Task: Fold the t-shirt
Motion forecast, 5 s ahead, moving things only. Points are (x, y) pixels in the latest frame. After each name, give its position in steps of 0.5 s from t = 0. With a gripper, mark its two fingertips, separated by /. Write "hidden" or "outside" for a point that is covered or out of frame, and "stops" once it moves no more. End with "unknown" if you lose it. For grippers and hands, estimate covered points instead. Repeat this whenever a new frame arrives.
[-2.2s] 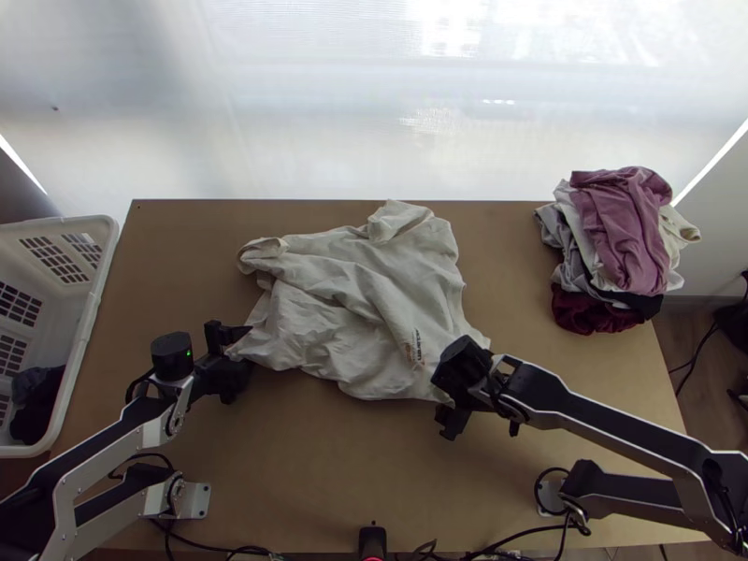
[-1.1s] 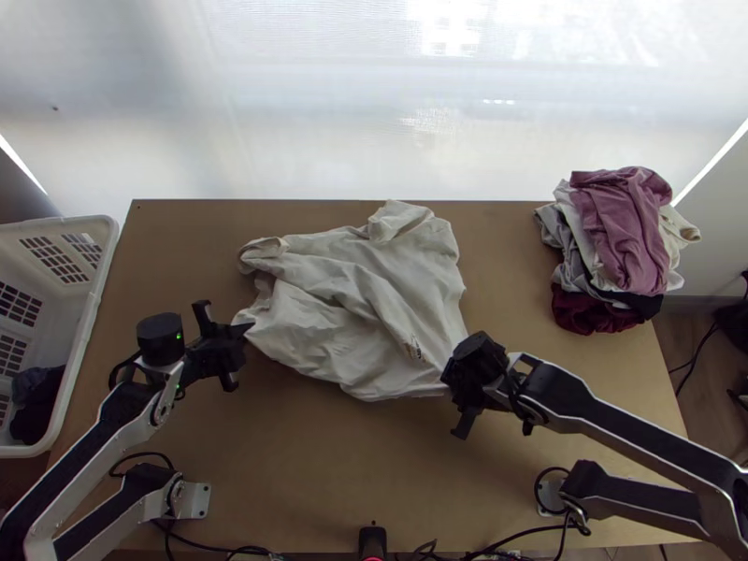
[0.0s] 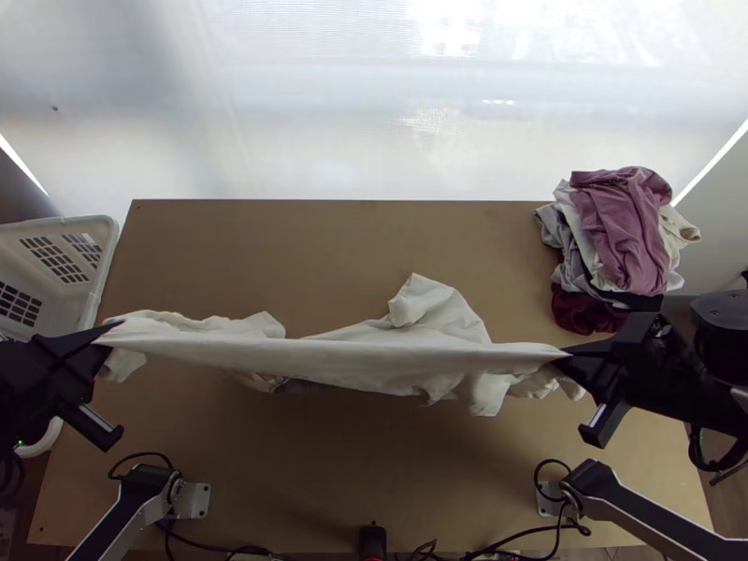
white printed t-shirt: (356, 352) (333, 380) (336, 354) (343, 312) (359, 289) (364, 274) (365, 291) (365, 299) (366, 301) stops
robot's left gripper: (126, 323)/(126, 323) (32, 347)/(32, 347) (70, 292)/(70, 292) (175, 200)/(175, 200) (218, 179)/(218, 179) (231, 171)/(231, 171) (247, 210)/(247, 210) (245, 252)/(245, 252) (245, 275)/(245, 275) (244, 279)/(265, 303) (233, 282)/(258, 310)
robot's right gripper: (547, 358)/(548, 356) (634, 334)/(635, 332) (604, 287)/(606, 286) (503, 222)/(504, 221) (487, 195)/(488, 194) (483, 188)/(484, 188) (477, 221)/(478, 220) (484, 260)/(485, 259) (482, 282)/(483, 281) (469, 292)/(486, 280) (464, 300)/(496, 279)

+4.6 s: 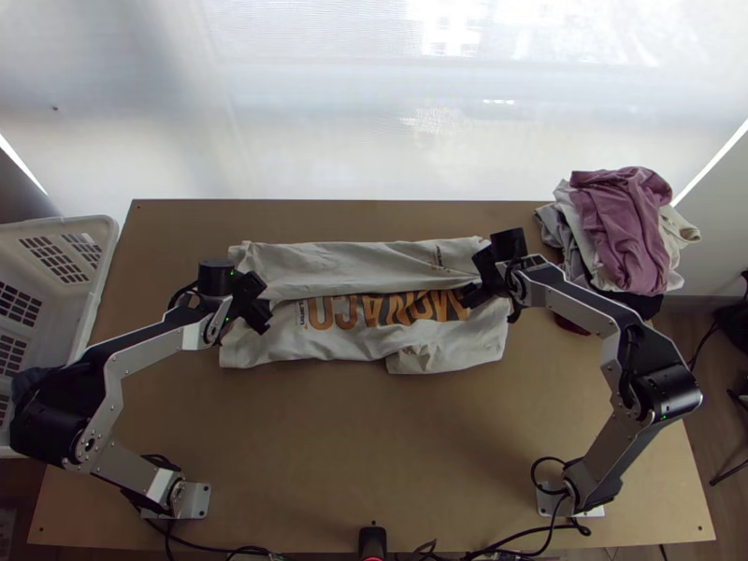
robot's left gripper: (245, 281)/(267, 308) (224, 274)/(250, 303) (191, 260)/(217, 289) (162, 238)/(193, 259) (299, 267)/(299, 267) (306, 316)/(324, 339) (276, 336)/(290, 374) (264, 338)/(275, 375) (254, 323)/(268, 357) (249, 316)/(262, 346) (247, 331)/(248, 332)
robot's right gripper: (466, 293)/(490, 277) (463, 299)/(495, 278) (467, 292)/(500, 271) (473, 277)/(498, 262) (428, 273)/(428, 273) (409, 314)/(425, 297) (430, 371)/(455, 335) (449, 395)/(467, 356) (447, 384)/(462, 347) (449, 361)/(462, 333) (463, 349)/(463, 348)

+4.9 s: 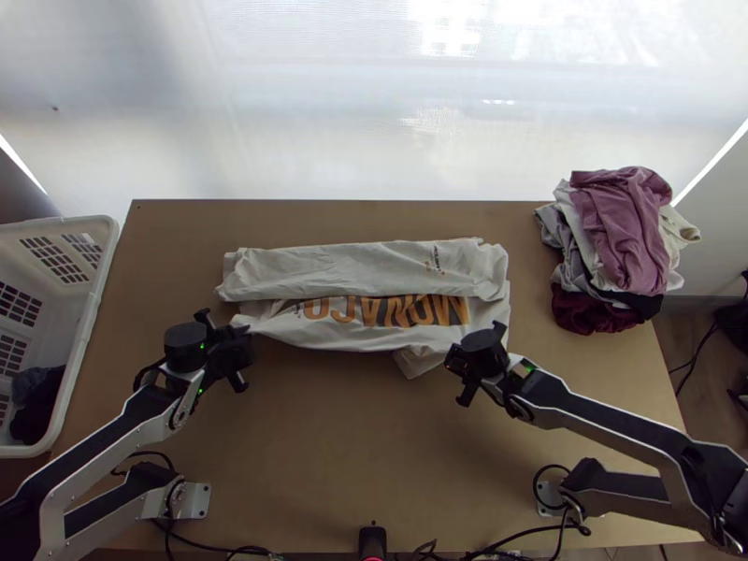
white printed t-shirt: (369, 299) (369, 316) (368, 333) (367, 329) (364, 319) (363, 315) (362, 313) (360, 311) stops
robot's left gripper: (249, 327)/(251, 331) (235, 348)/(235, 348) (227, 362)/(227, 362) (250, 296)/(250, 296) (248, 286)/(248, 286) (251, 303)/(251, 303) (237, 292)/(252, 320) (191, 260)/(215, 289) (154, 235)/(185, 265) (149, 244)/(185, 266) (185, 285)/(214, 296)
robot's right gripper: (461, 347)/(461, 346) (479, 365)/(480, 364) (481, 377)/(482, 376) (463, 339)/(464, 338) (475, 327)/(475, 326) (478, 307)/(479, 307) (469, 322)/(491, 300) (481, 317)/(506, 292) (489, 300)/(518, 275) (500, 277)/(532, 253) (430, 280)/(437, 270)

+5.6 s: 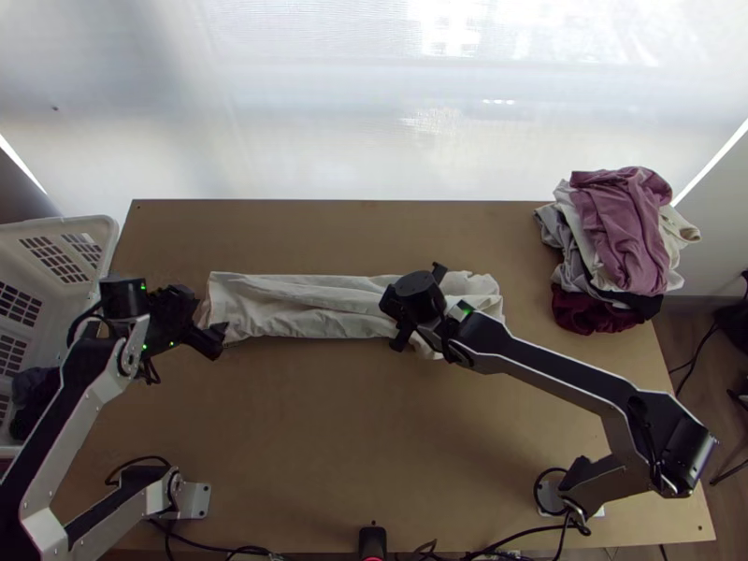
white printed t-shirt: (356, 310) (356, 310) (356, 310) (356, 309) (356, 307) (355, 308) (353, 315) (360, 317) (373, 316) (389, 315) (410, 313)
robot's left gripper: (196, 301)/(228, 325) (214, 309)/(239, 341) (245, 324)/(258, 358) (254, 309)/(263, 340) (255, 309)/(258, 324) (254, 313)/(254, 314) (248, 321)/(248, 322) (250, 333)/(251, 335) (273, 326)/(273, 327) (326, 313)/(325, 314) (387, 304)/(386, 305)
robot's right gripper: (397, 289)/(397, 289) (404, 285)/(404, 285) (411, 281)/(411, 281) (415, 281)/(415, 281) (417, 282)/(417, 282) (422, 290)/(422, 290) (416, 300)/(416, 300) (418, 287)/(418, 287) (438, 272)/(438, 272) (462, 273)/(462, 273) (489, 276)/(489, 276)

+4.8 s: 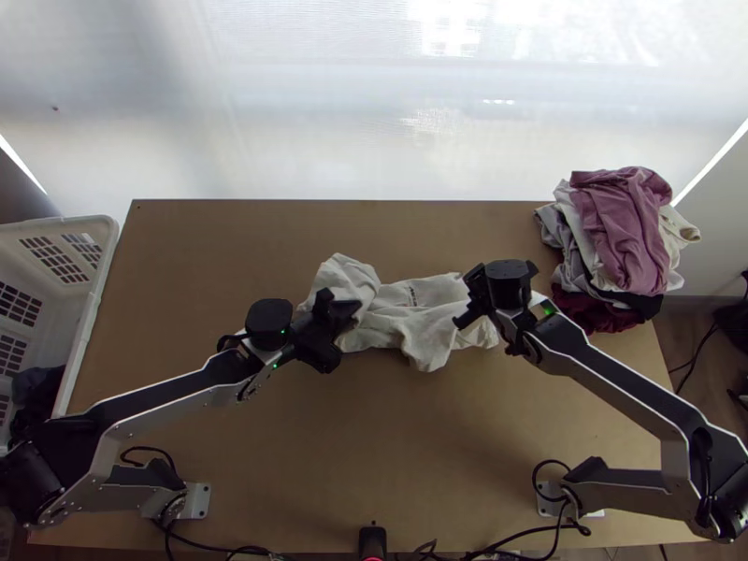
white printed t-shirt: (403, 313) (421, 313) (424, 313) (429, 314) (433, 316) stops
robot's left gripper: (363, 307)/(362, 308) (418, 307)/(417, 308) (452, 312)/(446, 319) (481, 305)/(463, 326) (496, 279)/(483, 302) (463, 301)/(453, 327) (446, 309)/(436, 343) (429, 292)/(429, 334) (394, 288)/(404, 332) (360, 290)/(377, 326) (366, 299)/(374, 312)
robot's right gripper: (477, 274)/(477, 274) (507, 279)/(507, 279) (529, 286)/(529, 286) (532, 290)/(532, 290) (534, 290)/(534, 290) (533, 290)/(533, 290) (534, 293)/(534, 293) (531, 296)/(531, 296) (511, 298)/(511, 298) (453, 312)/(453, 312) (412, 339)/(412, 339)

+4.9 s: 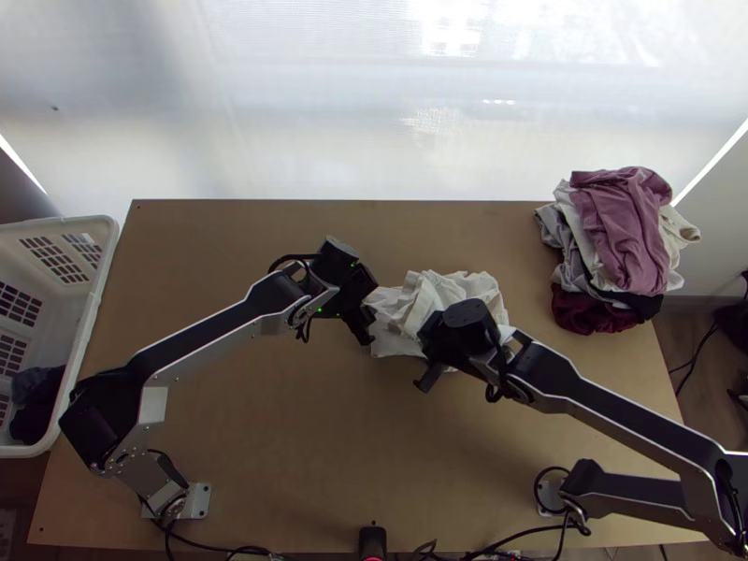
robot's left gripper: (364, 297)/(375, 316) (377, 304)/(380, 310) (386, 325)/(386, 325) (389, 338)/(389, 338) (389, 340)/(389, 340) (389, 338)/(389, 338) (387, 335)/(387, 335) (385, 334)/(385, 334) (385, 332)/(385, 332) (384, 303)/(384, 303) (374, 299)/(378, 305)
robot's right gripper: (417, 333)/(417, 333) (404, 340)/(404, 340) (412, 330)/(412, 330) (434, 310)/(434, 310) (482, 299)/(482, 299) (508, 286)/(508, 286) (447, 287)/(447, 287) (478, 291)/(478, 291) (512, 304)/(512, 304) (508, 287)/(508, 287) (457, 298)/(457, 298)

